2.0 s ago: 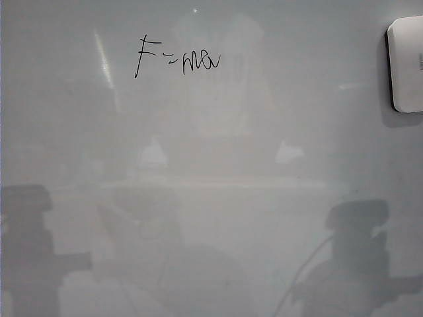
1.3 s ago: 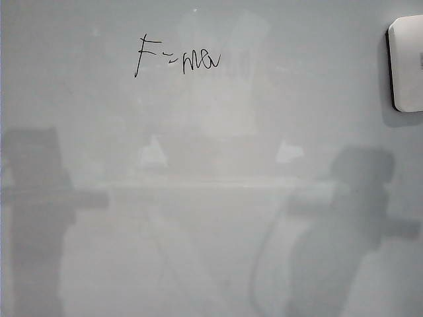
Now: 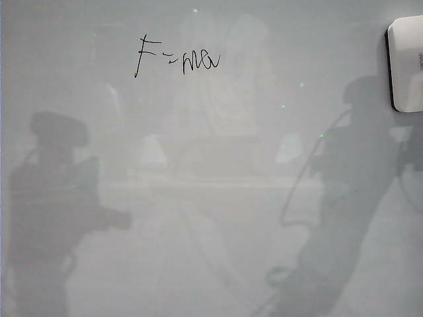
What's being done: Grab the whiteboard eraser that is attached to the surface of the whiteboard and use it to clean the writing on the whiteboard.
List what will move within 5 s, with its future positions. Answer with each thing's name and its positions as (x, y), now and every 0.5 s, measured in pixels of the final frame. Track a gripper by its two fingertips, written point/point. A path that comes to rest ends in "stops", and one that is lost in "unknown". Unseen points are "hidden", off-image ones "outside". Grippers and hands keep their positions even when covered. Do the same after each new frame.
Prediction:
white whiteboard eraser: (408, 64) (408, 64) (408, 64) (396, 63) (335, 49) (197, 17) (164, 74) (168, 51) (162, 71) (199, 38) (223, 82)
robot's right gripper: outside (408, 61)/outside (405, 65)/outside (404, 56)/outside (296, 10)/outside (183, 18)/outside (144, 90)/(161, 62) (175, 47)/(184, 16) (152, 107)/(161, 76) (198, 22)/outside (226, 129)/(232, 101)

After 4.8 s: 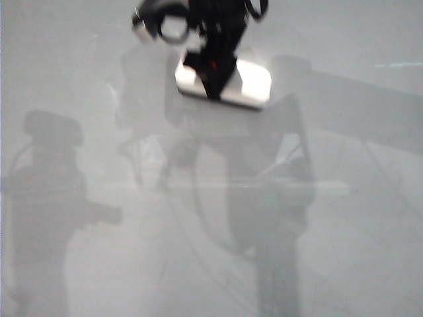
white whiteboard eraser: (223, 82) hidden hidden hidden hidden (415, 53) stops
robot's right gripper: (221, 89)/(230, 62) (238, 31)/outside outside outside outside (412, 42)/outside (408, 28)/outside outside outside outside outside

